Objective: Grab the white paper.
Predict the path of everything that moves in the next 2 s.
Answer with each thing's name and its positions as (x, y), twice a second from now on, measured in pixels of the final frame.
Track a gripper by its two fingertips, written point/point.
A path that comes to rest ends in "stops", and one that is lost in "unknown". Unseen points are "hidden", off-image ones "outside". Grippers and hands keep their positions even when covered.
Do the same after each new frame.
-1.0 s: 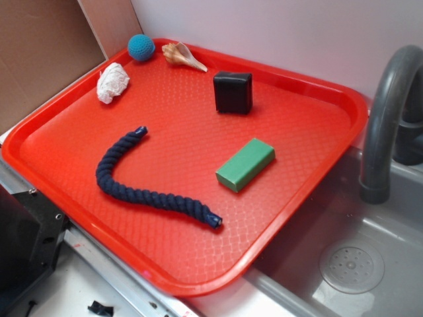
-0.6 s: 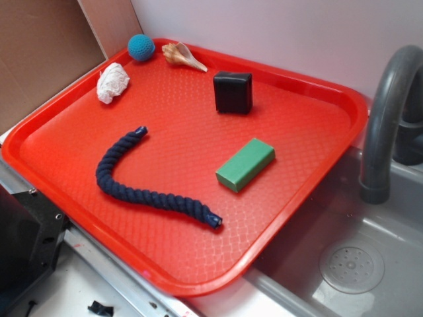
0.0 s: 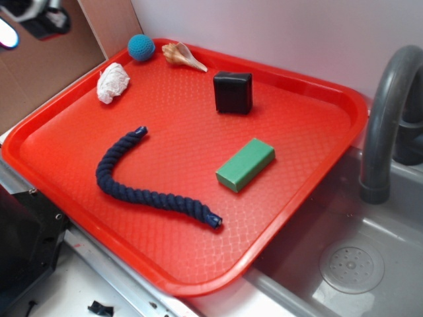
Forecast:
crumpled white paper: (113, 83) (113, 83) (111, 83) (106, 85) (100, 87)
robot's right gripper: (19, 41)/(61, 28) (72, 69)/(110, 49) (93, 88)/(130, 75) (98, 93)/(127, 85) (103, 90)/(118, 88)

